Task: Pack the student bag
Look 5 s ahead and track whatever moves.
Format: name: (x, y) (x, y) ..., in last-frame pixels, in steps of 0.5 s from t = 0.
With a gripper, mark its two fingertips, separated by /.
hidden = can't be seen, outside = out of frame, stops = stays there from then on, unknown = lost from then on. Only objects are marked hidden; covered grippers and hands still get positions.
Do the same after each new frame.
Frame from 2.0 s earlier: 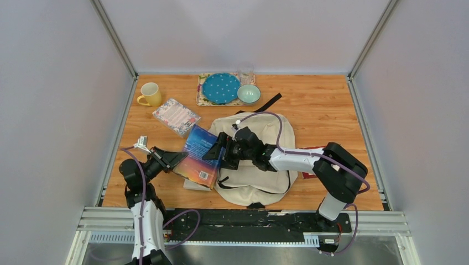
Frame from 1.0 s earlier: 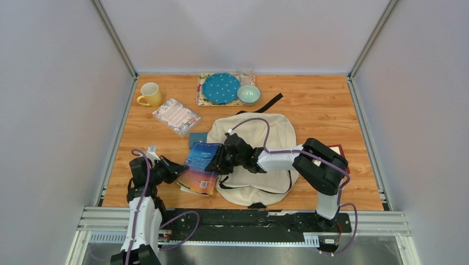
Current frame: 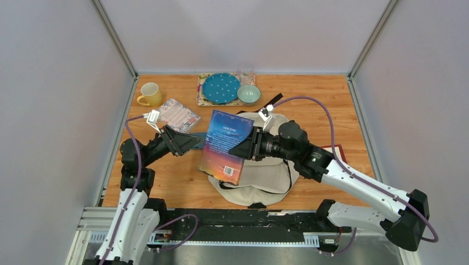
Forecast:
blue and orange paperback book: (226, 146) (230, 152) (235, 157) (236, 157) (236, 155) (224, 142) (232, 139) (236, 140) (235, 138) (234, 136) (233, 133)
robot's left gripper: (200, 137)/(203, 137) (220, 143)/(222, 145) (227, 145)/(226, 149) (231, 150)/(227, 153) (228, 147)/(228, 148) (215, 140)/(216, 139) (226, 139)/(226, 138) (229, 138)/(229, 137) (228, 137)/(229, 137) (228, 136)/(229, 135) (224, 131)/(225, 130)
robot's right gripper: (230, 151)/(233, 150) (237, 157)/(239, 156) (240, 161)/(242, 160) (243, 165)/(244, 163) (258, 144)/(269, 143) (262, 161)/(271, 167) (254, 154)/(260, 162) (256, 154)/(261, 163) (251, 156)/(258, 166) (244, 152)/(250, 162) (242, 144)/(246, 152)

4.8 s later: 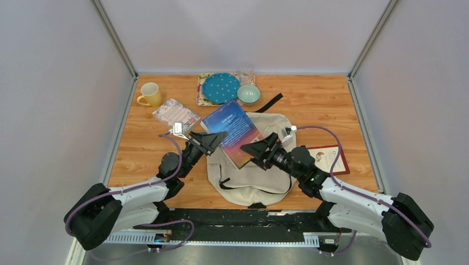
blue and orange paperback book: (234, 134) (232, 133) (233, 130) (243, 132) (283, 140) (319, 150) (323, 154) (324, 157) (324, 158) (326, 160) (329, 164)
robot's left gripper: (226, 132)/(227, 132) (224, 131)/(225, 130) (225, 130)/(225, 129) (227, 132)/(227, 131) (227, 138)/(237, 144) (250, 168)/(257, 184) (260, 180)/(263, 192) (260, 185)/(261, 189) (261, 185)/(261, 185) (261, 172)/(261, 172) (255, 146)/(255, 146)
robot's right gripper: (241, 146)/(246, 154) (243, 144)/(247, 152) (238, 142)/(240, 148) (247, 146)/(247, 148) (281, 152)/(284, 154) (314, 160)/(318, 163) (319, 165)/(323, 168) (320, 166)/(324, 169) (320, 168)/(324, 171) (321, 170)/(325, 173) (332, 176)/(334, 179)

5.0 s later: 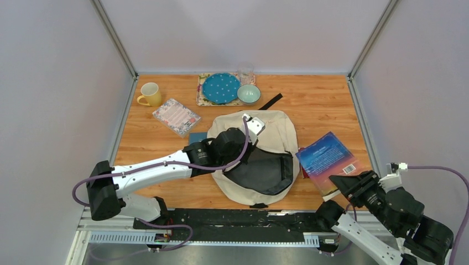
blue and orange paperback book: (329, 164) (301, 180) (281, 168) (275, 169) (273, 166) (272, 160) (268, 155) (267, 156) (268, 158) (266, 156) hidden
robot's left gripper: (255, 146)/(255, 146) (258, 143)/(258, 143) (263, 145)/(263, 145) (265, 142)/(265, 142) (270, 146)/(270, 146) (273, 147)/(273, 147) (274, 148)/(274, 148) (272, 150)/(272, 150) stops
robot's right gripper: (331, 176)/(334, 179) (310, 192)/(311, 195) (284, 172)/(285, 176) (279, 176)/(280, 180) (273, 172)/(274, 175) (272, 163)/(273, 166) (267, 156)/(269, 159) (270, 161)/(274, 168) (274, 168)/(276, 172) (267, 163)/(269, 166) (256, 153)/(258, 156)

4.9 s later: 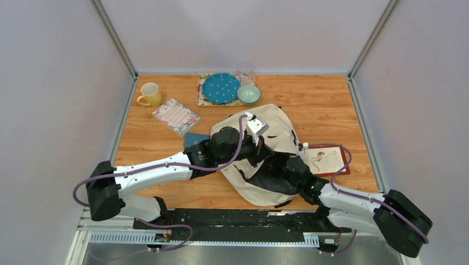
cream backpack: (257, 154) (255, 152) (253, 151) (252, 150) (251, 149) (247, 153) stops
robot's left gripper: (275, 152)/(275, 152) (274, 151)/(274, 151) (267, 153)/(267, 153) (266, 155)/(266, 155) (263, 155)/(263, 155) (235, 152)/(235, 152) (231, 156)/(242, 165) (264, 131)/(274, 142) (296, 136)/(304, 146) (299, 145)/(307, 155) (304, 149)/(308, 155)
robot's right gripper: (258, 156)/(260, 159) (253, 152)/(256, 156) (255, 156)/(264, 165) (261, 167)/(264, 170) (250, 156)/(254, 160) (260, 162)/(267, 166) (289, 153)/(302, 162) (313, 151)/(327, 167) (324, 159)/(332, 179) (322, 165)/(327, 185) (320, 163)/(325, 180)

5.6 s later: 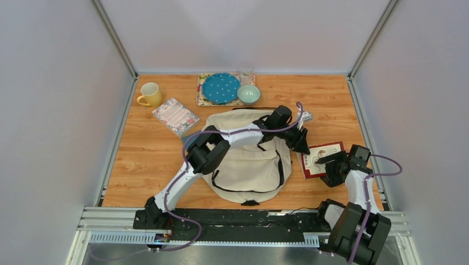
red-bordered cream book: (323, 160) (324, 160) (325, 135) (318, 111) (264, 155) (257, 164) (254, 168) (254, 168) (257, 166) (258, 165) (261, 159)
robot's left gripper: (308, 151)/(311, 154) (307, 152)/(307, 152) (315, 129)/(315, 129) (308, 101)/(308, 101) (259, 147)/(259, 147) (237, 157)/(240, 159) (221, 162)/(234, 168) (223, 166)/(236, 171) (231, 175)/(239, 178) (240, 177)/(246, 180) (235, 170)/(245, 176)
robot's right gripper: (316, 161)/(321, 176) (322, 158)/(328, 174) (328, 152)/(334, 169) (318, 149)/(326, 163) (305, 150)/(310, 162) (287, 156)/(293, 166) (275, 166)/(282, 177) (270, 167)/(278, 177) (271, 157)/(276, 163) (263, 160)/(267, 164) (264, 157)/(265, 157)

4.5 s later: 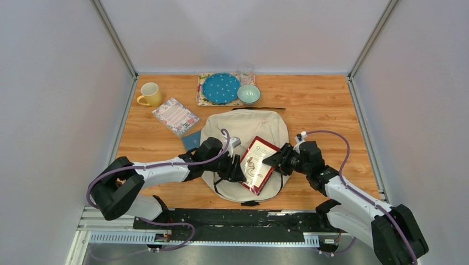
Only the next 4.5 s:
red-bordered cream book: (258, 165) (261, 159) (259, 159) (256, 164) (255, 166) (254, 165) (251, 158) (233, 145) (226, 138) (228, 137)
robot's left gripper: (240, 177)/(246, 180) (235, 168)/(244, 175) (235, 147)/(245, 155) (244, 146)/(251, 155) (241, 148)/(244, 157) (247, 154)/(245, 162) (245, 159)/(245, 160) (230, 146)/(231, 147) (221, 137)/(221, 137) (227, 141)/(227, 141)
robot's right gripper: (263, 161)/(266, 164) (265, 156)/(266, 157) (264, 155)/(265, 156) (262, 159)/(262, 159) (262, 162)/(262, 161) (260, 161)/(260, 160) (256, 153)/(258, 149) (266, 154)/(276, 158) (253, 159)/(260, 163) (246, 152)/(252, 156)

